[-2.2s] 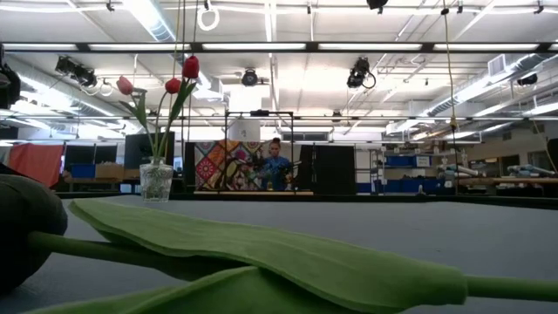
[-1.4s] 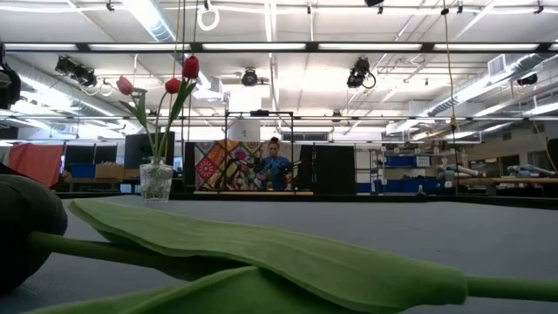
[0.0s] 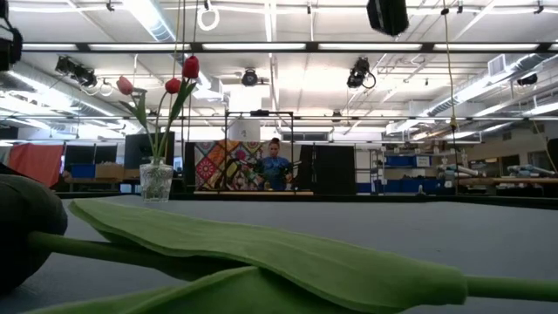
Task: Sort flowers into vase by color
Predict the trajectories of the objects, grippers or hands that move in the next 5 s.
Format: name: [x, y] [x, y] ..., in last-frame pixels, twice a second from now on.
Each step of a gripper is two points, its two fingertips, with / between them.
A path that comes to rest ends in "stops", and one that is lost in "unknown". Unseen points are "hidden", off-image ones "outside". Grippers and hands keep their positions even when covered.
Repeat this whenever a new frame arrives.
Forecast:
black artificial tulip with green leaves: [253, 260] [253, 260] [253, 260] [249, 258] [231, 209] [274, 62] [366, 10] hidden hidden hidden hidden
robot's right gripper: outside outside [544, 174]/[479, 188] outside/[464, 281] [449, 269]/[442, 269] [294, 38]/[294, 39] outside outside outside outside outside

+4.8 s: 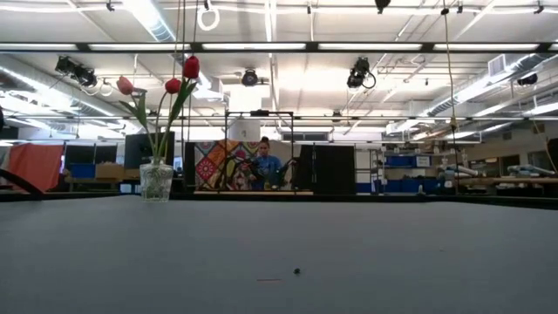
black artificial tulip with green leaves: hidden [90, 33] [31, 26] hidden hidden hidden hidden hidden hidden hidden hidden
robot's right gripper: outside outside outside/[317, 5] [317, 10]/[326, 23] [317, 6]/[326, 20] [318, 2]/[327, 17] [318, 5]/[326, 20] [316, 5]/[325, 21] [315, 4]/[324, 20] [313, 6]/[322, 22] [312, 10]/[321, 26]

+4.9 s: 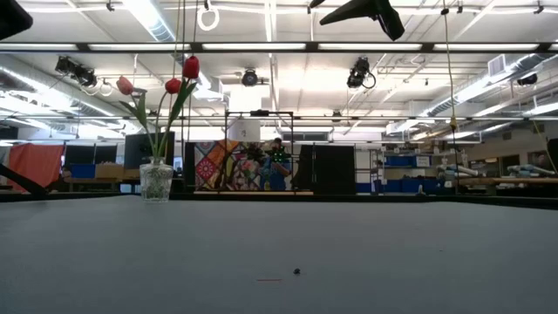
robot's left gripper: outside outside outside outside outside outside [155, 34]/[155, 34] [141, 45]/[140, 44] [144, 51]/[143, 51] [143, 65]/[142, 65] [143, 67]/[143, 66]
robot's right gripper: [312, 9]/[321, 25] [316, 23]/[325, 36] outside/[318, 7] outside outside outside outside [394, 18]/[394, 18] [402, 27]/[402, 27] [412, 30]/[411, 31] [420, 27]/[420, 28]

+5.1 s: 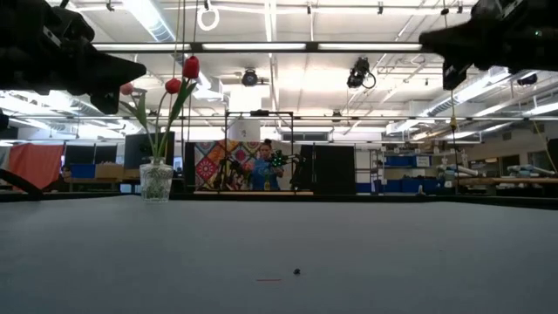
robot's left gripper: [143, 69]/[142, 69] [144, 80]/[144, 80] stops
robot's right gripper: [419, 36]/[418, 37] [440, 38]/[439, 39] [439, 46]/[438, 47] [440, 45]/[439, 46] [435, 59]/[433, 61] stops

